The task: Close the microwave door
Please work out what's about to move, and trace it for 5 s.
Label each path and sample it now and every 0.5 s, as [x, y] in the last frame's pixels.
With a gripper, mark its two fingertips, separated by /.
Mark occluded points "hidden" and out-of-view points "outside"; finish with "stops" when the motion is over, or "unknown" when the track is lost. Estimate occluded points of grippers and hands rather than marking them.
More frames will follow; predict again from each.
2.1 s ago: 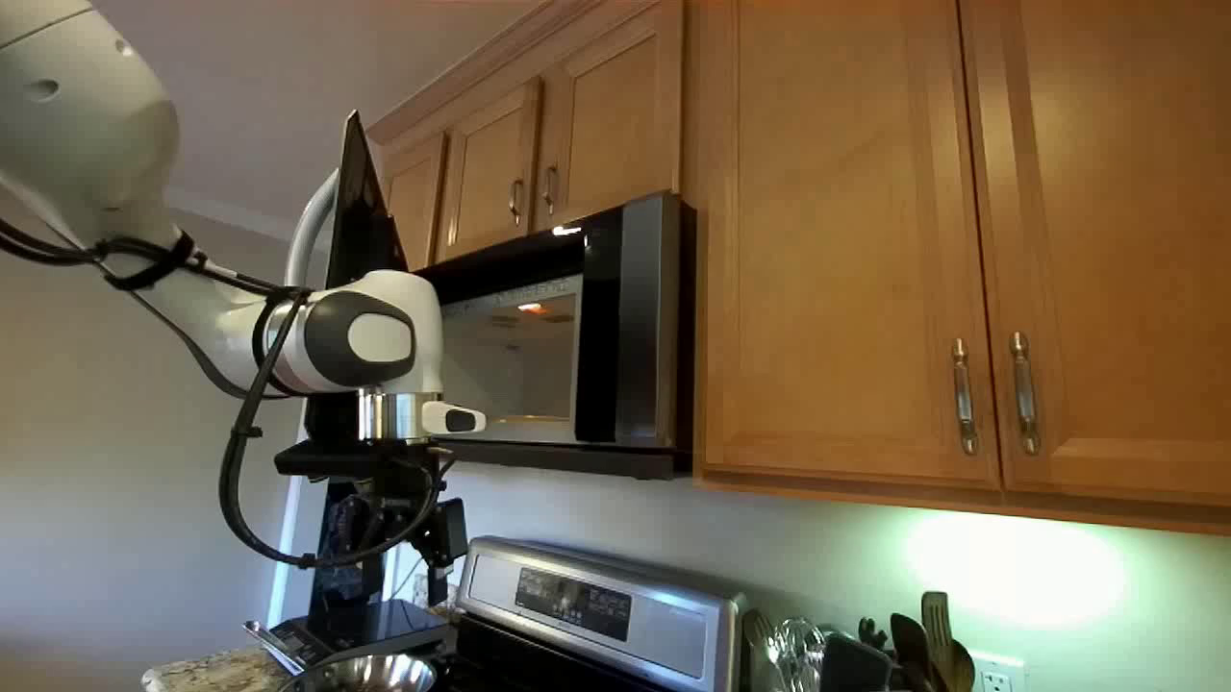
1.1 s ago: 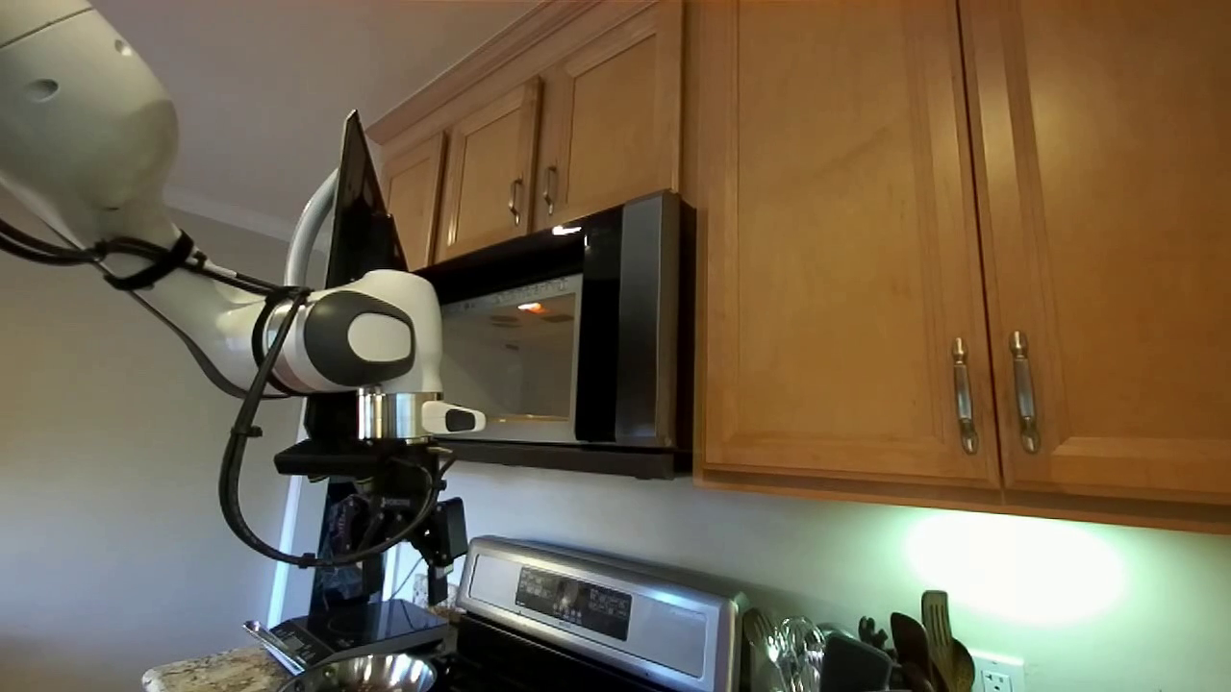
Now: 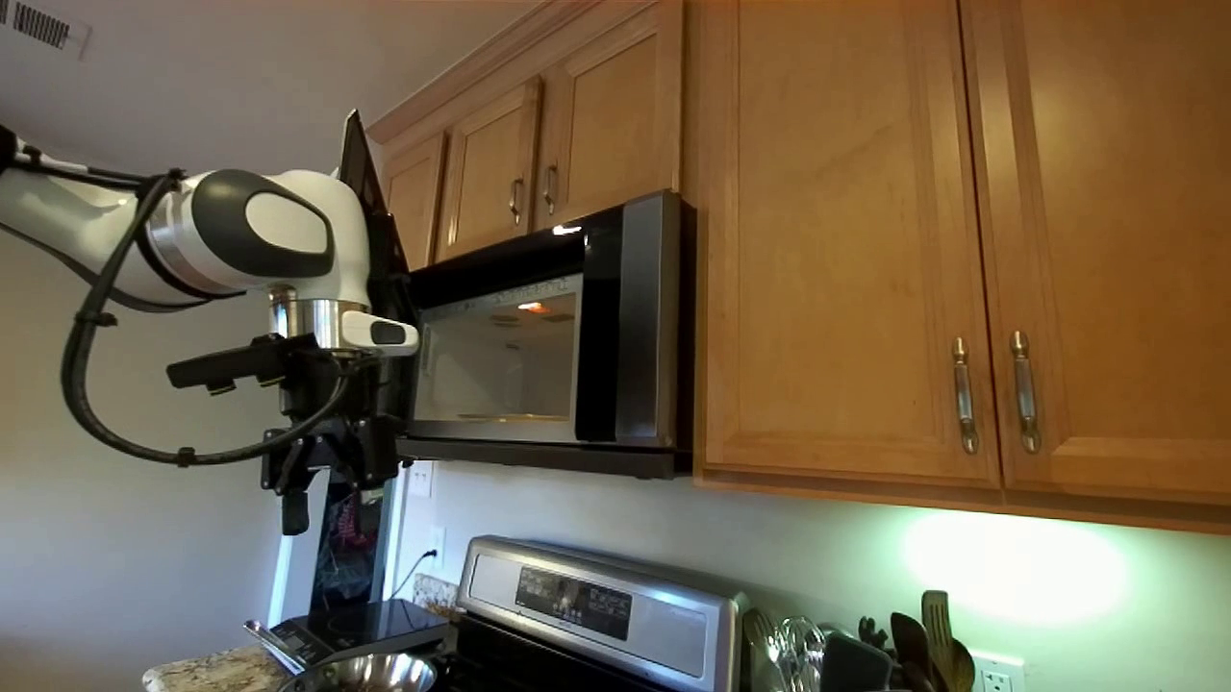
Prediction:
stainless steel microwave door: [360, 308] [360, 308] [360, 308] [360, 308] [360, 308] [371, 308] [386, 308] [384, 308] [375, 308] [380, 308] [410, 310]
gripper: [365, 533]/[300, 534] [326, 504]/[258, 510] [303, 461]/[238, 471] [298, 435]/[260, 444] [302, 426]/[295, 428] [312, 427]/[309, 429] [417, 413]/[415, 415] [391, 451]/[389, 453] [293, 442]/[289, 443] [320, 409]/[317, 409] [381, 395]/[378, 396]

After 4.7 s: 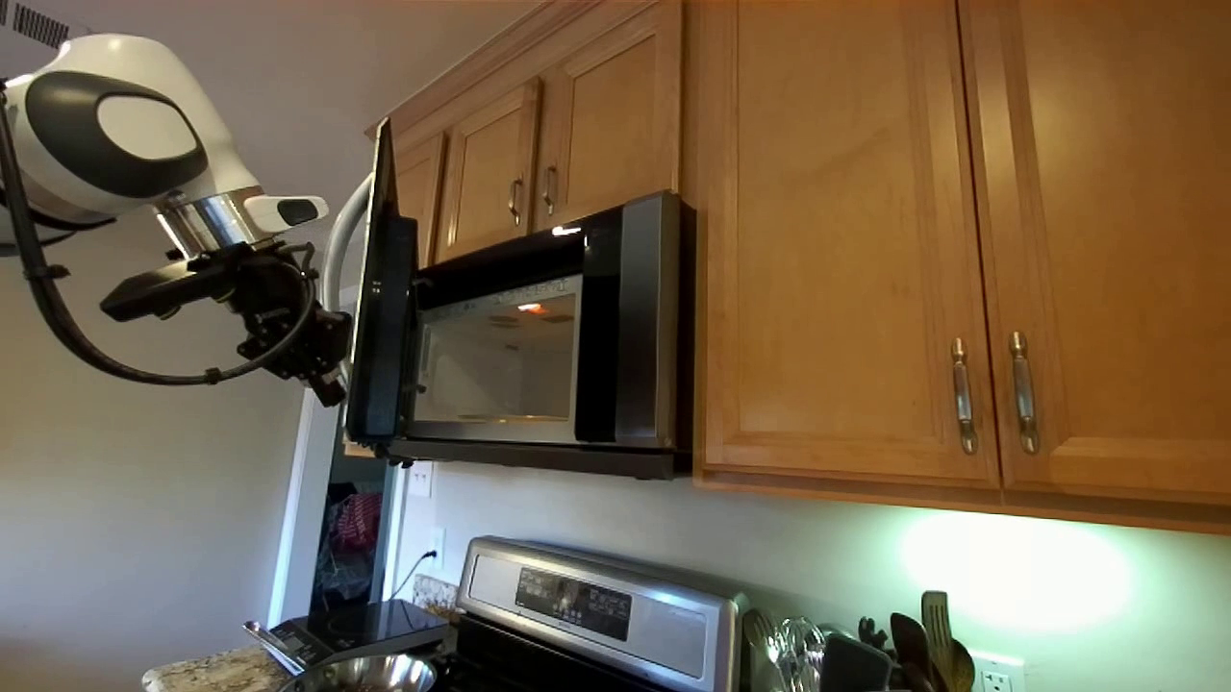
stainless steel microwave door: [383, 308] [424, 311] [433, 313] [440, 314] [446, 315] [474, 323] [497, 330] [505, 333] stops
gripper: [340, 400]/[337, 400] [406, 393]/[404, 394] [499, 404]/[496, 405] [448, 447]/[445, 447] [415, 423]/[412, 423] [493, 402]/[490, 403] [565, 416]/[563, 417] [562, 415]/[560, 416] [571, 403]/[570, 404] [588, 404]/[586, 405] [587, 405]/[585, 406]

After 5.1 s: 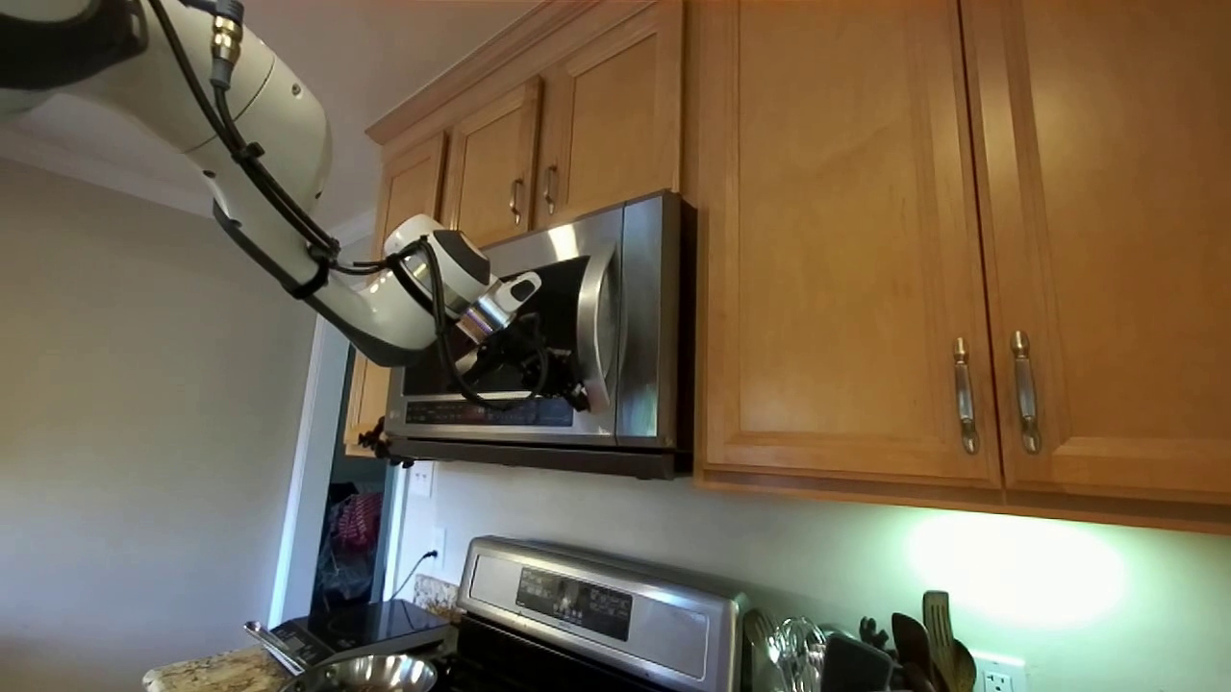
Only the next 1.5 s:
gripper: [586, 407]/[584, 408] [537, 437]/[535, 437] [461, 444]/[459, 444] [431, 459]/[414, 457]

